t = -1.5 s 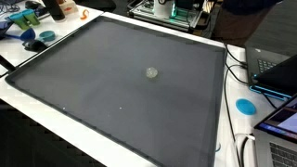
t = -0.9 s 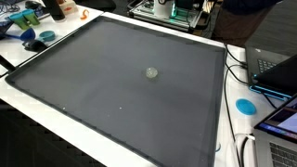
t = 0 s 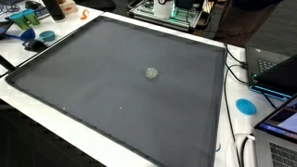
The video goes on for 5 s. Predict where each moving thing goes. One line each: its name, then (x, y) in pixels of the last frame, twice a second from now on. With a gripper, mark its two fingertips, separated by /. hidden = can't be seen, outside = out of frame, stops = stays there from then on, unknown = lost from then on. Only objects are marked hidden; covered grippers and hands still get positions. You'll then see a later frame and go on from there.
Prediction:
wooden hand roller: hidden hidden hidden hidden (167, 15) (175, 28) (184, 42) (188, 51) (190, 52) (191, 56) (191, 63)
gripper: outside outside outside outside outside outside (188, 15)/(200, 15) (196, 25)/(207, 26) (198, 26)/(209, 27) (203, 31)/(213, 32) (205, 37)/(215, 39)

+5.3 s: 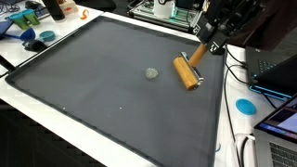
wooden hand roller: (190, 67) (183, 70) (178, 68) (171, 66) (160, 65) (146, 66) (139, 62) (138, 52) (141, 44) (146, 39) (157, 37)
gripper: (204, 40)/(215, 43) (194, 43)/(208, 46) (184, 40)/(200, 42) (172, 35)/(190, 38) (158, 33)/(176, 35) (136, 30)/(156, 33) (122, 27)/(142, 28) (122, 17)/(139, 16) (124, 11)/(140, 10) (131, 8)/(146, 7) (148, 6)/(162, 5)

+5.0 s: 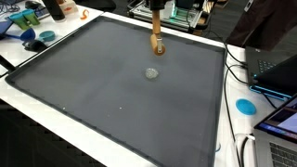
wooden hand roller: (157, 37) (166, 37) (174, 34) (180, 29) (187, 27) (189, 26) (189, 27) (182, 41) (169, 55) (163, 62) (160, 67)
gripper: (148, 6)/(162, 5) (163, 8)/(176, 8) (176, 3)/(188, 5) outside outside outside outside (190, 12)/(202, 14) (172, 33)/(184, 34) (166, 42)/(177, 42) (163, 46)/(175, 47)

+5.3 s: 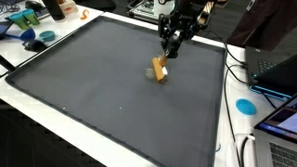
wooden hand roller: (160, 69) (158, 69) (156, 69) (153, 69) (150, 69) (146, 68) (142, 67) (136, 66) (127, 65) (123, 63) (119, 60)
clear slime blob: (152, 73) (151, 73) (150, 73) (149, 73) (147, 73) (145, 73) (142, 72) (140, 72) stops
gripper: (163, 48)/(174, 49) (162, 48)/(173, 49) (159, 48)/(171, 49) (156, 48)/(168, 50) (153, 47)/(165, 50) (150, 47)/(162, 50) (145, 44)/(157, 48) (140, 44)/(151, 49) (131, 44)/(142, 49) (123, 44)/(135, 49) (122, 38)/(133, 43)

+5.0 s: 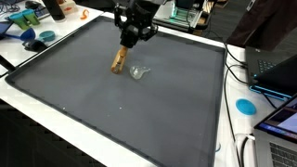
wooden hand roller: (119, 60) (124, 52) (130, 44) (141, 41) (157, 40) (167, 42) (171, 47) (174, 52) (174, 56) (173, 60) (172, 61)
gripper: (122, 38)/(133, 43) (120, 23)/(133, 30) (126, 13)/(140, 20) (141, 9)/(156, 13) (159, 9)/(173, 12) (170, 9)/(184, 11) (177, 14)/(190, 17) (181, 24)/(193, 27) (182, 30)/(194, 33) (182, 32)/(194, 35) (180, 34)/(192, 37)

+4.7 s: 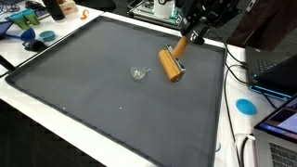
wooden hand roller: (173, 61) (171, 61) (169, 62) (163, 63) (155, 64) (141, 56) (130, 47) (123, 37) (120, 30) (121, 26) (122, 25)
gripper: (181, 34)/(194, 37) (179, 34)/(192, 37) (175, 34)/(189, 37) (169, 34)/(185, 37) (153, 32)/(170, 34) (133, 22)/(152, 25) (116, 10)/(136, 11) (107, 2)/(126, 2) outside outside outside

